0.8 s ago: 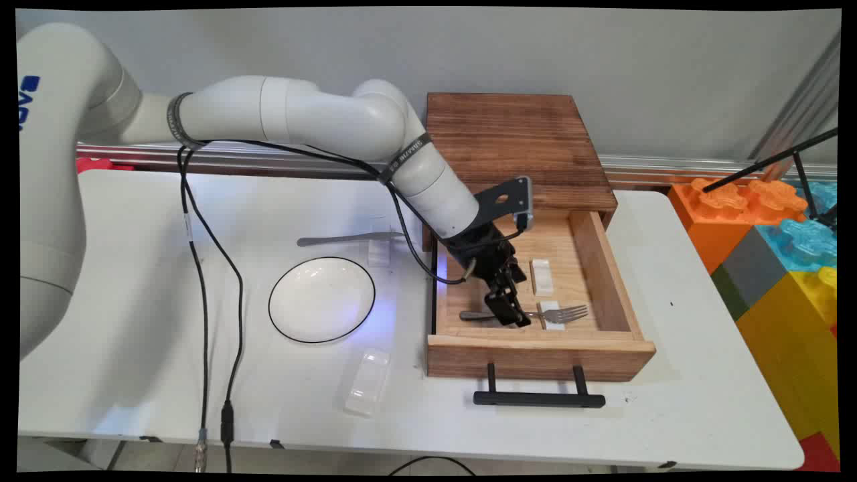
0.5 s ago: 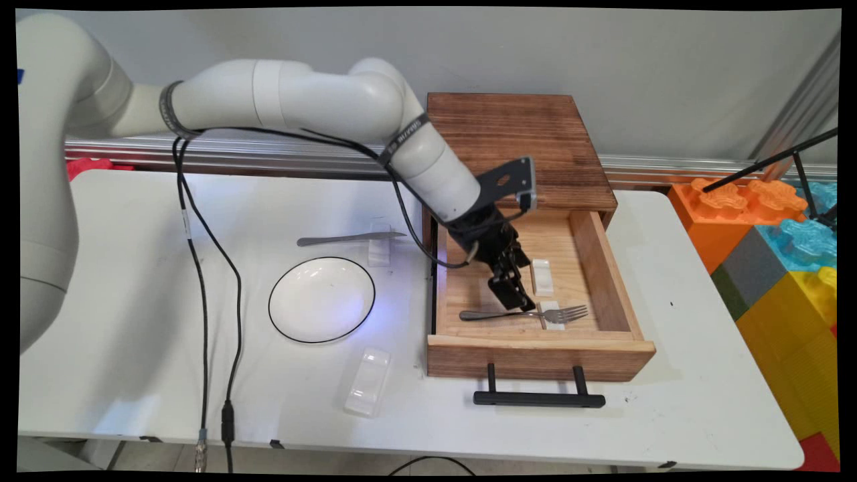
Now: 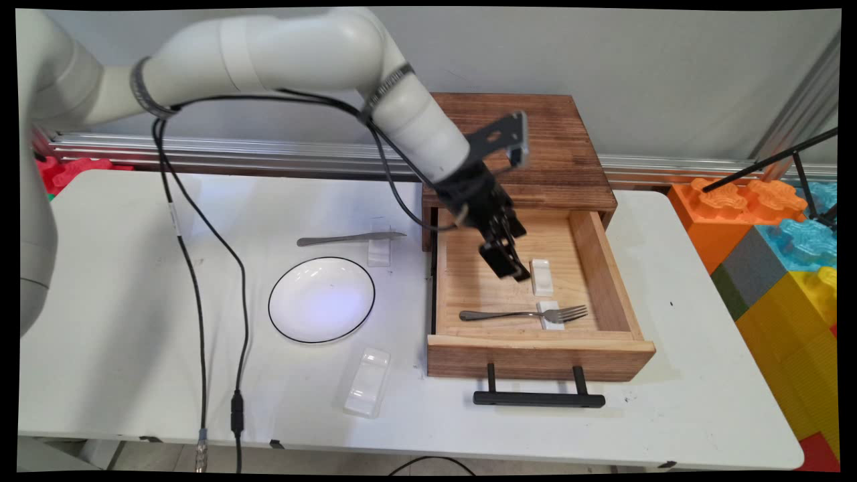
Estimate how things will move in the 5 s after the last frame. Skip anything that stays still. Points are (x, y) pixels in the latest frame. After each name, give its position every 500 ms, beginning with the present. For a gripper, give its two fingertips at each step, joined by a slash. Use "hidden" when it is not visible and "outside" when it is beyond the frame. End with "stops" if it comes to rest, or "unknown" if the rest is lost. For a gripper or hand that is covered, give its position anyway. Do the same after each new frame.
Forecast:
black robot gripper: (522, 276)/(520, 232) (477, 223)/(477, 183) (412, 197)/(417, 159) (357, 182)/(366, 147) (327, 189)/(337, 156) (317, 205)/(327, 173) (321, 220)/(331, 189) (331, 232)/(341, 201) (341, 240)/(350, 210) (346, 245)/(355, 215) (351, 243)/(356, 225)

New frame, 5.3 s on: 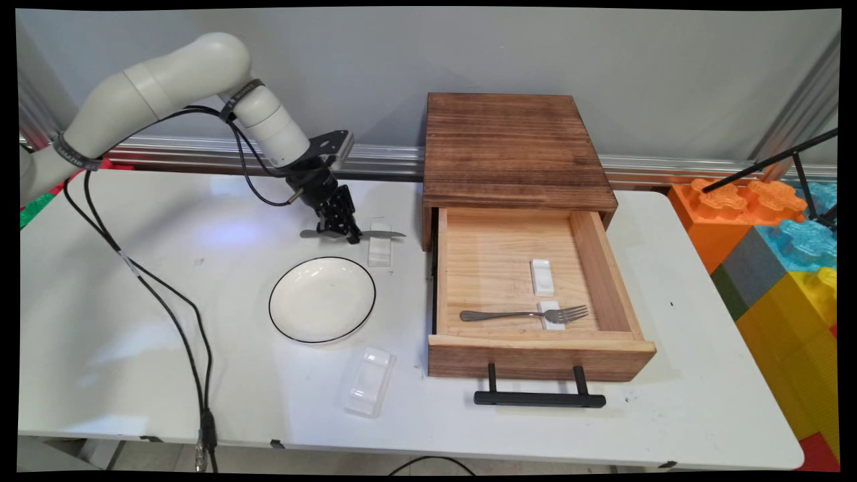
silver table knife: (354, 234) (349, 226) (342, 206) (343, 183) (378, 178) (434, 195) (491, 212) (526, 231) (536, 249) (533, 259) (528, 268)
black robot gripper: (354, 240)/(356, 232) (349, 232)/(352, 224) (343, 212)/(345, 203) (345, 189)/(348, 180) (379, 186)/(382, 176) (434, 204)/(436, 193) (494, 221)/(494, 210) (527, 241)/(526, 230) (536, 257)/(535, 246) (532, 267)/(530, 256) (526, 276)/(525, 265)

